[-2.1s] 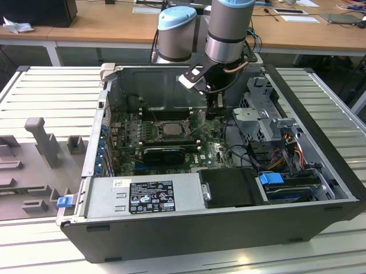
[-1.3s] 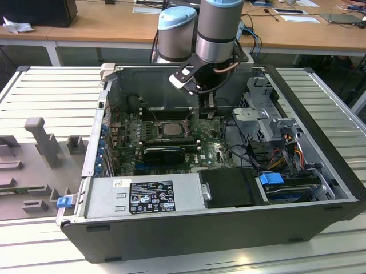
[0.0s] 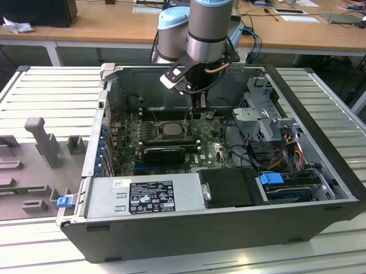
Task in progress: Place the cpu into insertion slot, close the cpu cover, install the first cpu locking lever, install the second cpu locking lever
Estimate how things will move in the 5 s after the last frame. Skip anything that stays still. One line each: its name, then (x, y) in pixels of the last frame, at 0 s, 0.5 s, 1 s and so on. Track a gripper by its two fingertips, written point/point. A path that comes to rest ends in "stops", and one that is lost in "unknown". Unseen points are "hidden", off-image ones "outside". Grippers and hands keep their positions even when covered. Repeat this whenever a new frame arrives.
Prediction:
metal CPU socket cover: (187, 119) (186, 119) (181, 123) (173, 129) stops
gripper: (196, 119)/(196, 119) (194, 119)/(194, 119) (192, 119)/(192, 119) (188, 119)/(188, 119) (184, 122)/(184, 122) (175, 122)/(175, 122) (173, 123)/(173, 122) stops

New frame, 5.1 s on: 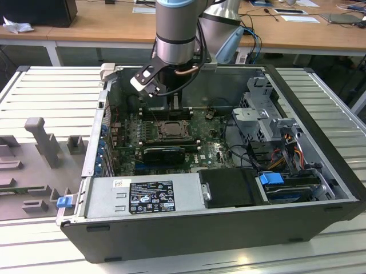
gripper: (173, 120)/(173, 120) (173, 119)/(173, 119) (173, 118)/(173, 118) (173, 117)/(173, 116) (173, 113)/(173, 113) (174, 110)/(174, 110) stops

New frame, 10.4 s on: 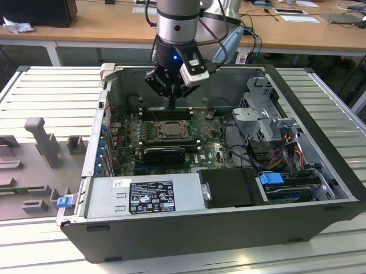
gripper: (172, 109)/(172, 109) (171, 107)/(171, 107) (169, 107)/(168, 107) (168, 107)/(168, 107) (167, 107)/(167, 107) (167, 107)/(166, 107) (166, 107)/(166, 107) (163, 108)/(163, 108) (154, 109)/(153, 109) (144, 112)/(144, 112) (143, 111)/(143, 111)

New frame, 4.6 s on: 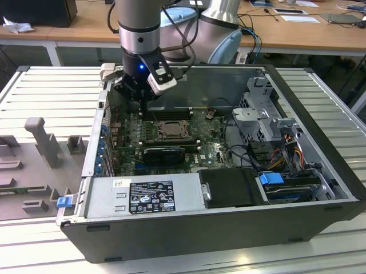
metal CPU locking lever: (153, 114) (154, 114) (155, 114) (156, 113) (158, 113) (163, 114) (168, 116) stops
gripper: (143, 112)/(143, 112) (143, 111)/(143, 111) (143, 108)/(143, 108) (147, 108)/(147, 108) (154, 108)/(154, 108) (165, 109)/(164, 109) (166, 108)/(166, 108) (167, 110)/(167, 110) (170, 112)/(169, 112) (171, 113)/(171, 113) (172, 114)/(172, 114)

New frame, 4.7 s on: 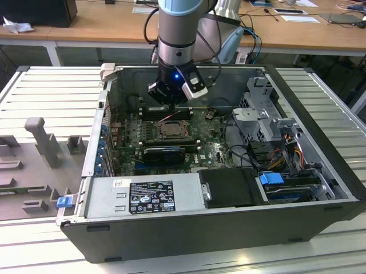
gripper: (171, 114)/(171, 114) (173, 114)/(173, 114) (175, 115)/(174, 115) (176, 116)/(176, 116) (177, 116)/(176, 116) stops

